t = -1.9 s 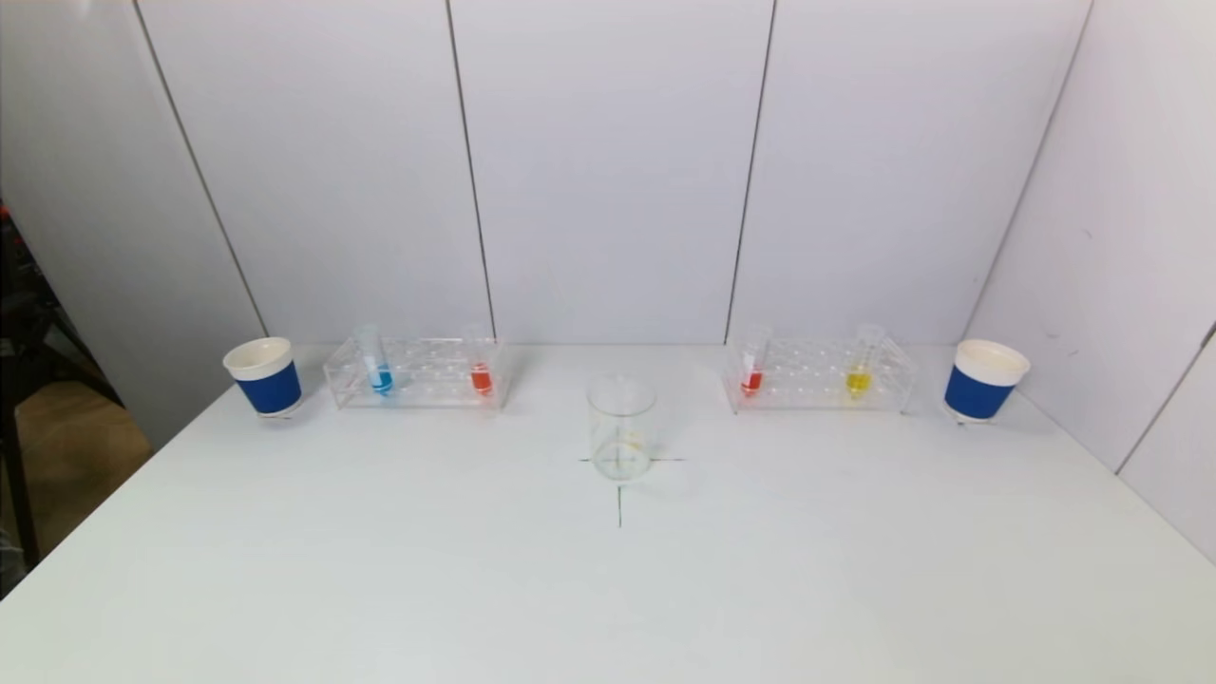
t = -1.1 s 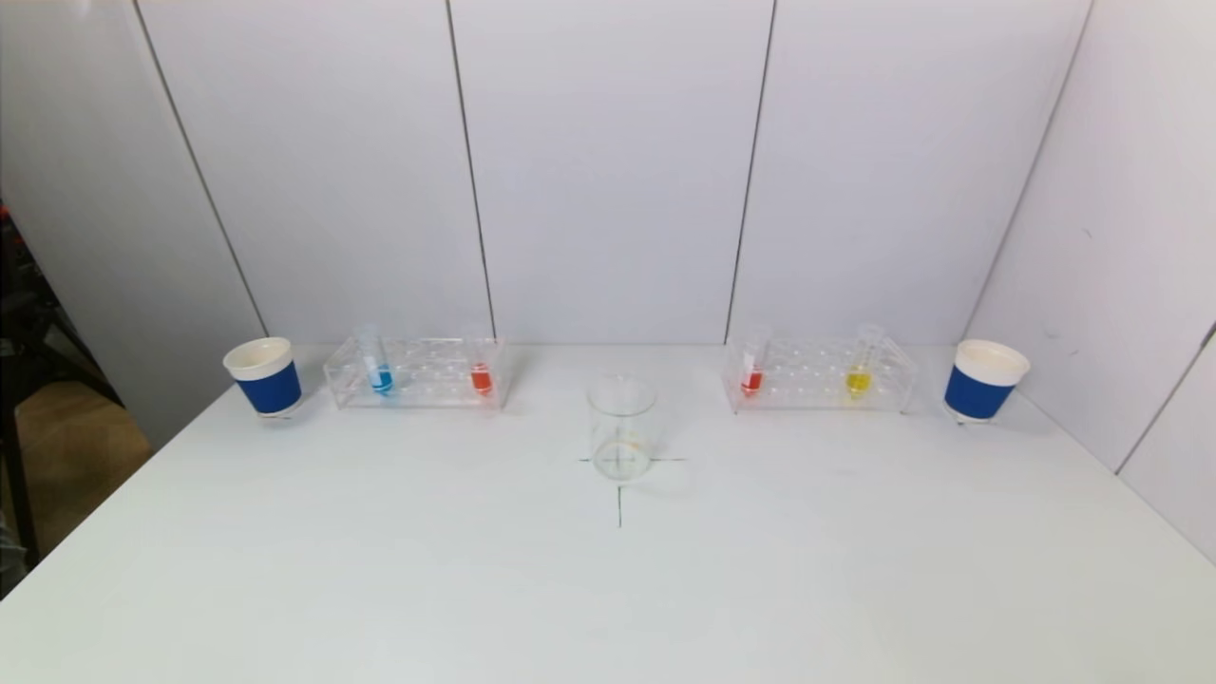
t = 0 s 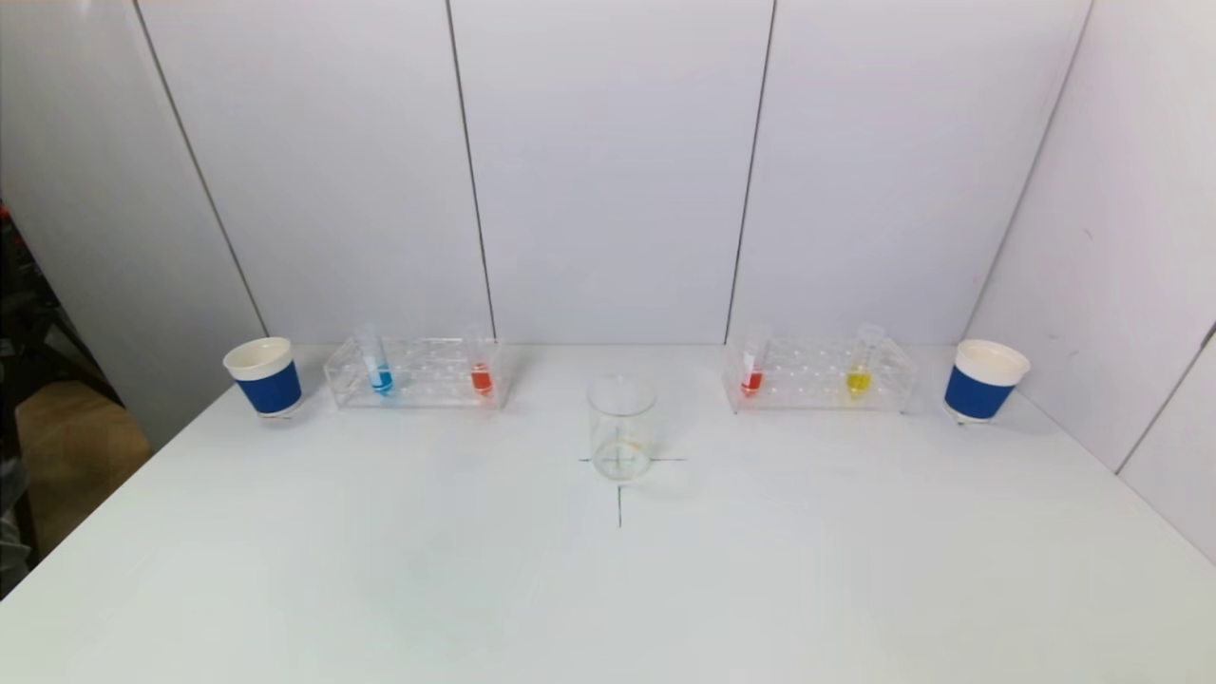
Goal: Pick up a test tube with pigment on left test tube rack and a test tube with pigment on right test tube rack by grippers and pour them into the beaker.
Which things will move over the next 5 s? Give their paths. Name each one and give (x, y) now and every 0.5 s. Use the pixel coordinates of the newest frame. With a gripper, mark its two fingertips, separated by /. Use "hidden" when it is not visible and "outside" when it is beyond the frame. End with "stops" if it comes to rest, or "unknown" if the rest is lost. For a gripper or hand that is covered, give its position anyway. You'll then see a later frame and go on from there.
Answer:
robot's left gripper: outside/(4, 438) (121, 294)/(248, 303) (304, 308)/(401, 313) (389, 339)/(474, 340) (419, 349)/(497, 350) (433, 354)/(507, 355) (430, 351)/(503, 353) (433, 337)/(506, 337) stops

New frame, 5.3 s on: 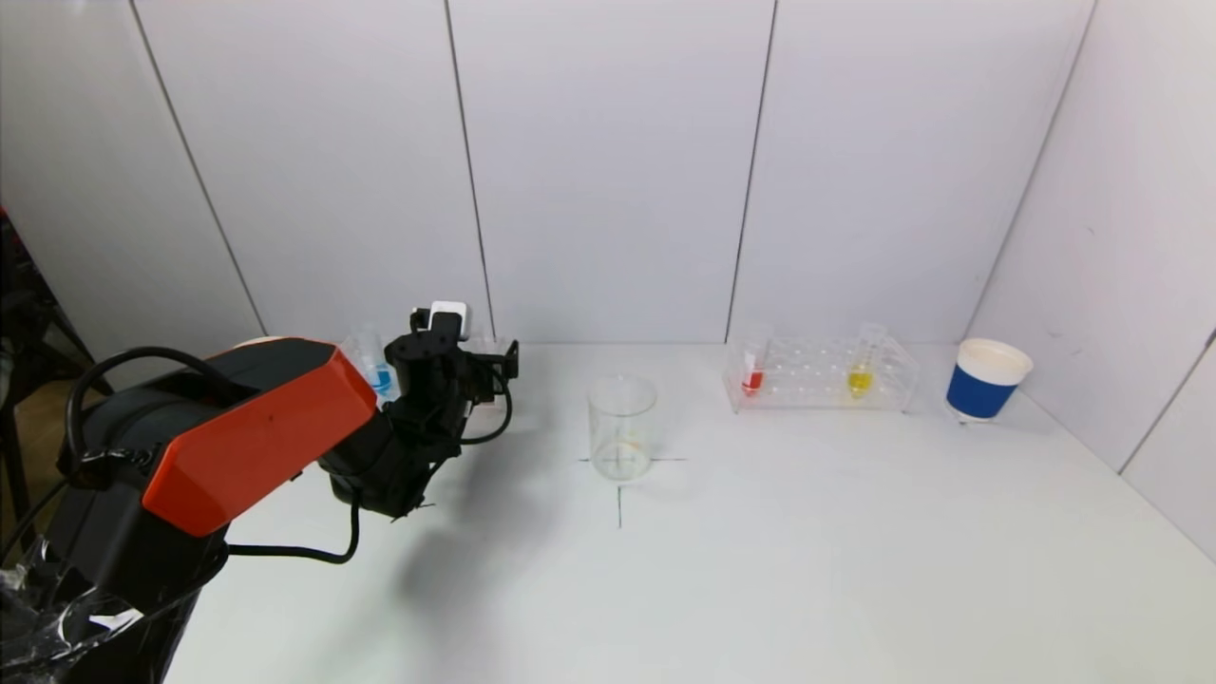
test tube with orange-red pigment: (479, 363) (479, 363) (479, 363) (479, 363) (479, 362) (475, 351) (474, 316) (474, 272) (491, 231) (536, 220) (576, 237)
robot's left gripper: (441, 334)/(509, 336) (441, 335)/(509, 336) (450, 335)/(501, 336) (467, 333)/(483, 334) (467, 333)/(483, 333) (463, 322)/(480, 322) (458, 293)/(476, 293) (457, 244)/(475, 244) (483, 192)/(501, 193) (545, 174)/(562, 180) (591, 197)/(602, 209)

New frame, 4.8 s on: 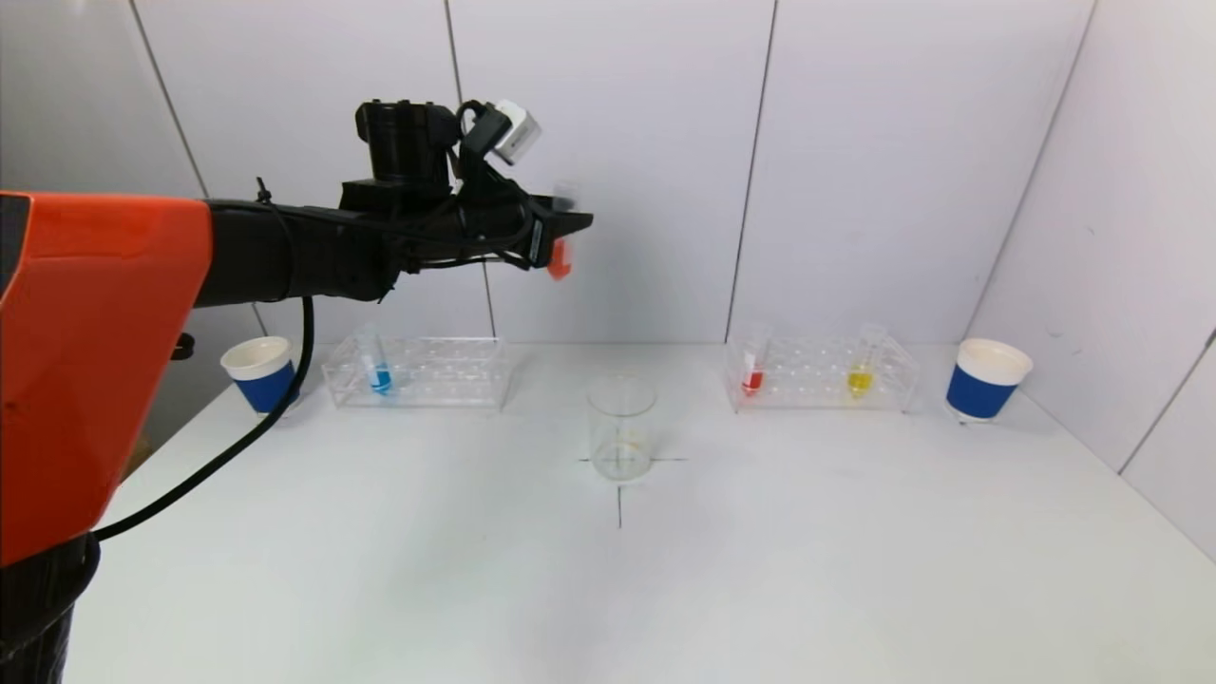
test tube with orange-red pigment: (560, 230) (593, 251) (602, 283) (601, 291) (603, 300) (603, 307) (603, 312) (604, 315) (605, 316) (605, 310) (605, 305)
robot's left gripper: (573, 193)/(587, 202) (612, 218)/(619, 232) (620, 263)/(622, 282) (619, 274)/(620, 295) (621, 276)/(621, 295) (620, 285)/(618, 303) (619, 291)/(617, 308) (617, 297)/(614, 313) (621, 293)/(618, 310) (623, 289)/(619, 305) (623, 282)/(619, 298)

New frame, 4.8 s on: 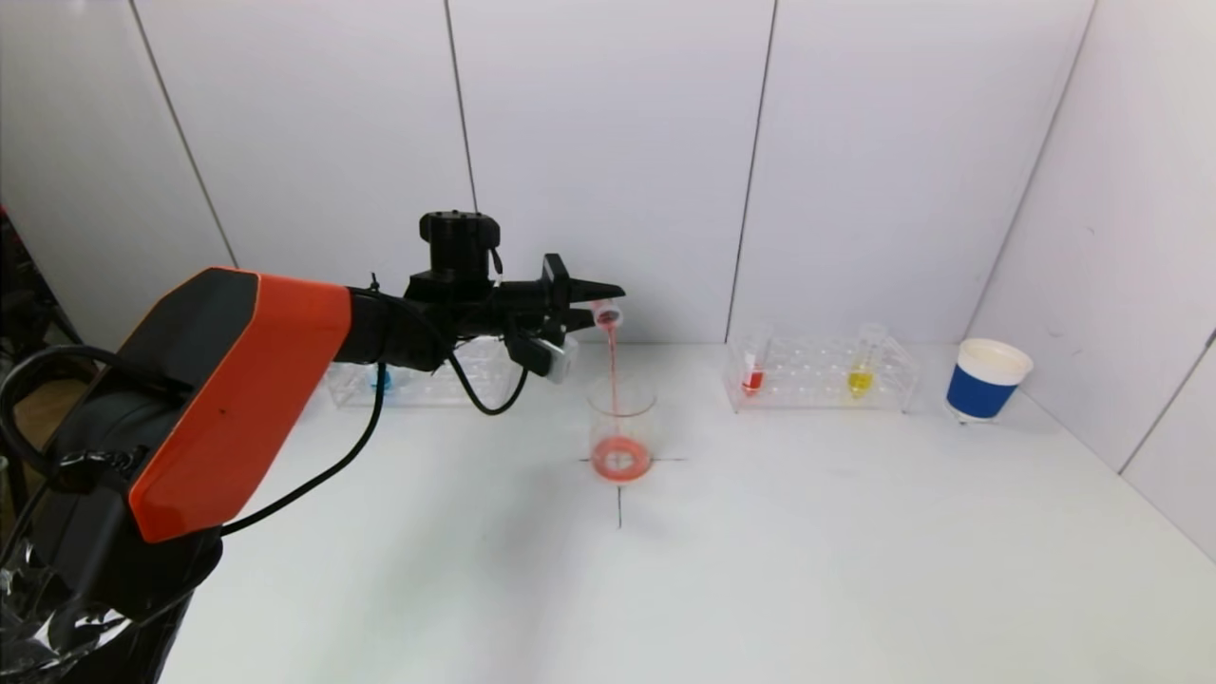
test tube with orange-red pigment: (604, 306) (606, 304) (608, 302) (610, 300) (608, 299) (590, 270) (544, 237) (476, 234) (397, 231) (290, 229) (253, 245)
robot's left gripper: (622, 285)/(618, 301) (625, 276)/(621, 292) (627, 276)/(623, 292) (628, 275)/(624, 290) (628, 277)/(624, 293) (605, 239)/(606, 258) (549, 205)/(560, 219) (494, 208)/(510, 213) (382, 193)/(402, 194) (263, 193)/(285, 193) (220, 206)/(242, 204)

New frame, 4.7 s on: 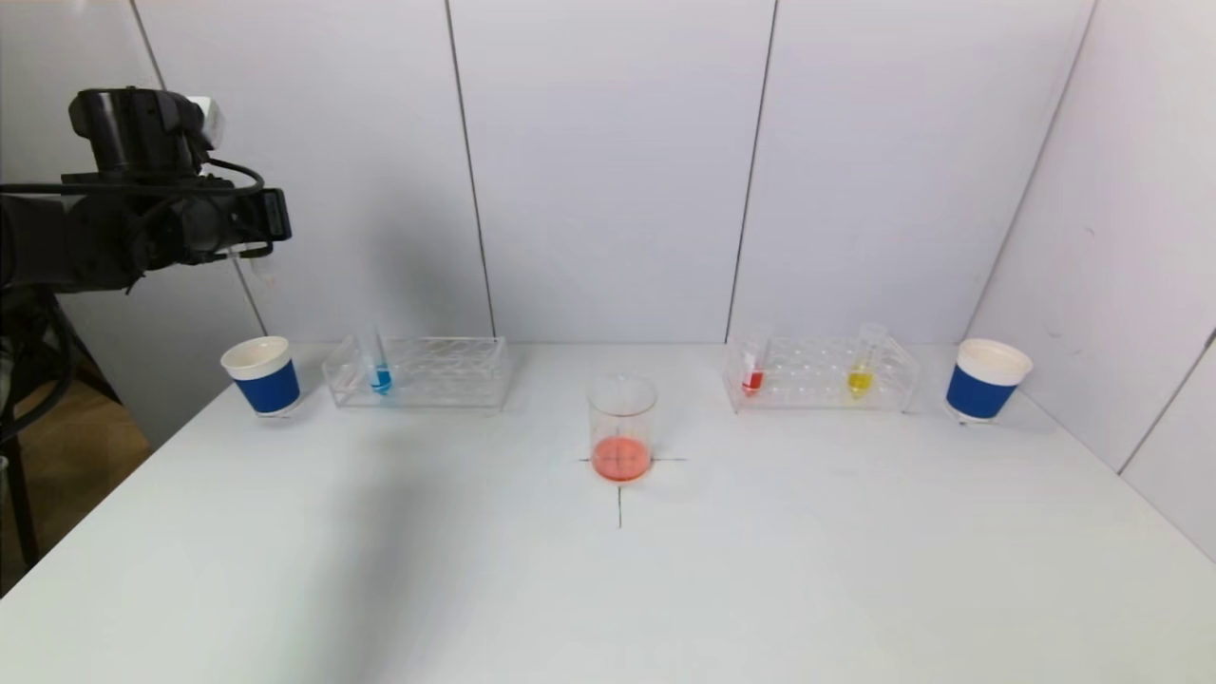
test tube with orange-red pigment: (255, 228) (253, 253) (251, 278) (251, 304) (256, 325) (254, 333) (253, 335) (253, 339) (252, 371) stops
robot's left gripper: (242, 200)/(264, 199) (220, 216)/(241, 214) (213, 242)/(233, 239) (227, 272)/(245, 270) (232, 298)/(251, 295) (229, 305)/(248, 302) (226, 307)/(246, 305) (221, 309)/(251, 306) (195, 309)/(274, 300) (225, 296)/(312, 291) (163, 347)/(280, 347)

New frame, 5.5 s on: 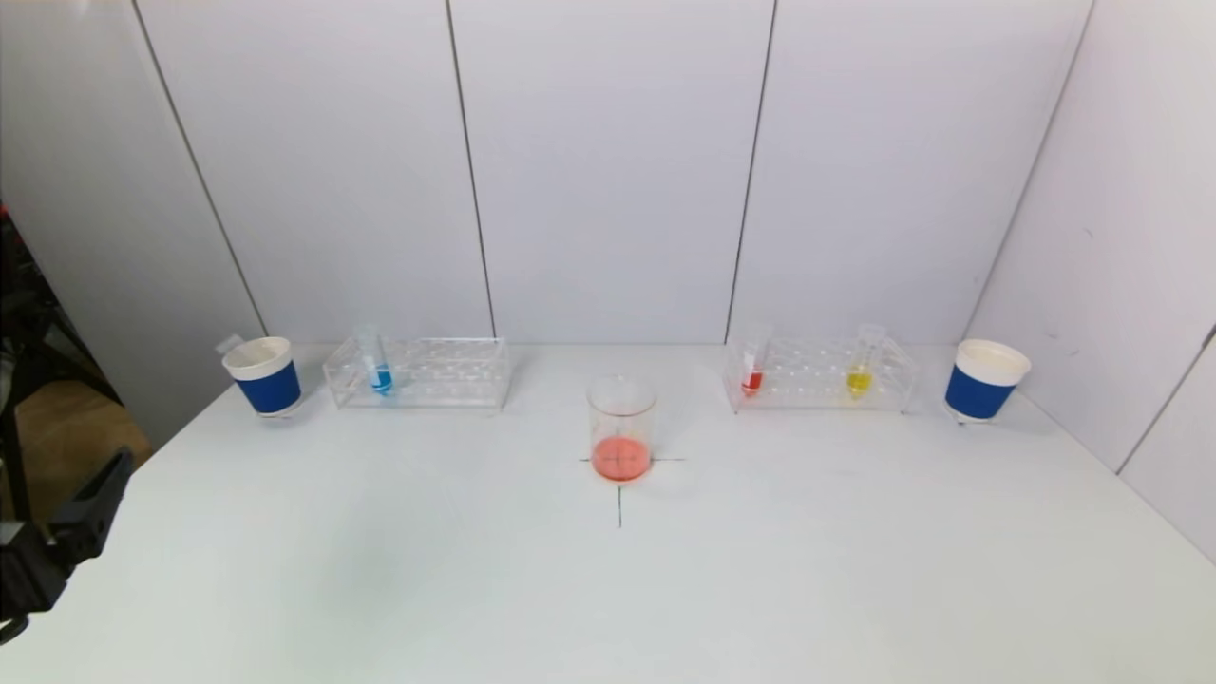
robot's left gripper: outside/(105, 443) outside outside outside stops
robot's right gripper: outside outside outside outside outside outside outside outside (989, 230)/(1106, 235) (905, 287)/(1000, 293) (875, 318)/(962, 322)

